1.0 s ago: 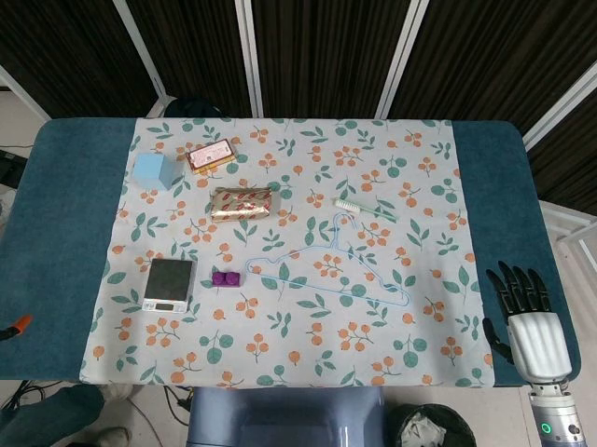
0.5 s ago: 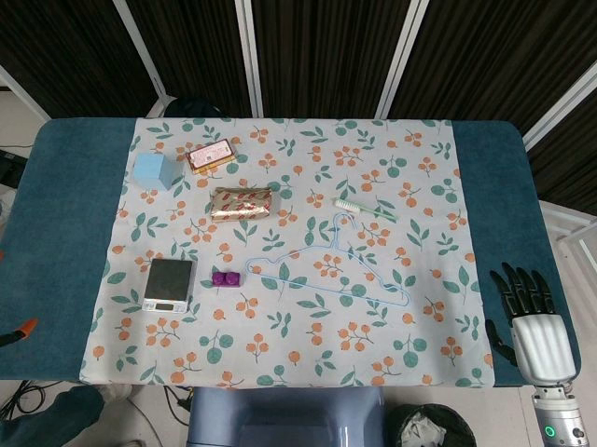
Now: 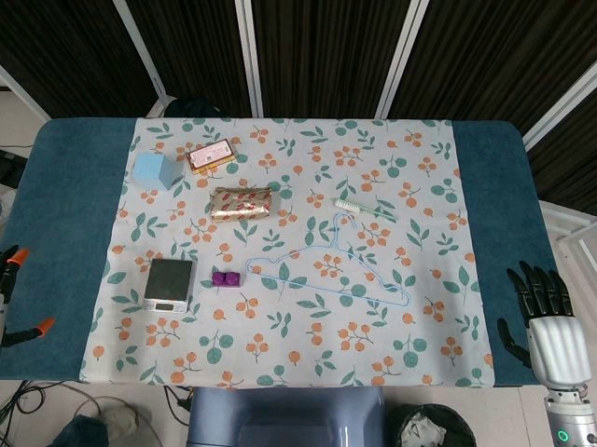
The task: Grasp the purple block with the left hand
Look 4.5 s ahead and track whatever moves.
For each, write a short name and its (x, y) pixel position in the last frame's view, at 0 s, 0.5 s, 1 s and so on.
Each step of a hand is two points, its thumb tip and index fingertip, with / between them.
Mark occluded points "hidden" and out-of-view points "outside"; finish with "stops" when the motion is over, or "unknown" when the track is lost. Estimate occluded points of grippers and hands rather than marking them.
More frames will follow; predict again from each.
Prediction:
purple block: (226, 278) (226, 278) (226, 278) (226, 278) (226, 278) (225, 279) (216, 277) (196, 268) (175, 275) (168, 278)
left robot hand: (53, 318)/(28, 250) (126, 295)/(130, 227) (188, 292)/(205, 233) (221, 301)/(238, 253) (229, 298)/(245, 260) (227, 292)/(240, 261) (219, 287)/(232, 257) (198, 278)/(209, 248) (178, 286)/(188, 258) (168, 291)/(182, 254)
right robot hand: (501, 318)/(508, 269) (503, 317)/(511, 268) (507, 315)/(517, 266) (511, 314)/(522, 265) (514, 313)/(525, 263) (515, 312)/(526, 262) (514, 311)/(525, 262) stops

